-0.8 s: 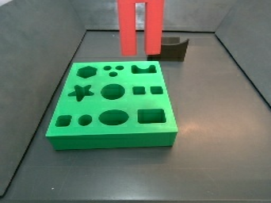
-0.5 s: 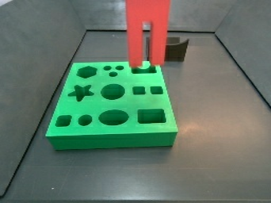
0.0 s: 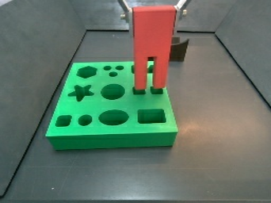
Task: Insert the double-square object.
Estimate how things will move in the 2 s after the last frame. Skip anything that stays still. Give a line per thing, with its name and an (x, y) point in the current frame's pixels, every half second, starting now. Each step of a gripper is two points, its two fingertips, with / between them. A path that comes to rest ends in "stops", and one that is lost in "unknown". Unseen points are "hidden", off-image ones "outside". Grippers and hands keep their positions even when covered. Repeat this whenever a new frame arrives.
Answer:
red double-square peg: (152, 47) (155, 51) (157, 56) (145, 55) (152, 62)
robot gripper: (132, 36)/(175, 35) (134, 40)/(177, 39) (137, 45)/(179, 44) (124, 44)/(166, 43) (133, 51)/(174, 50)

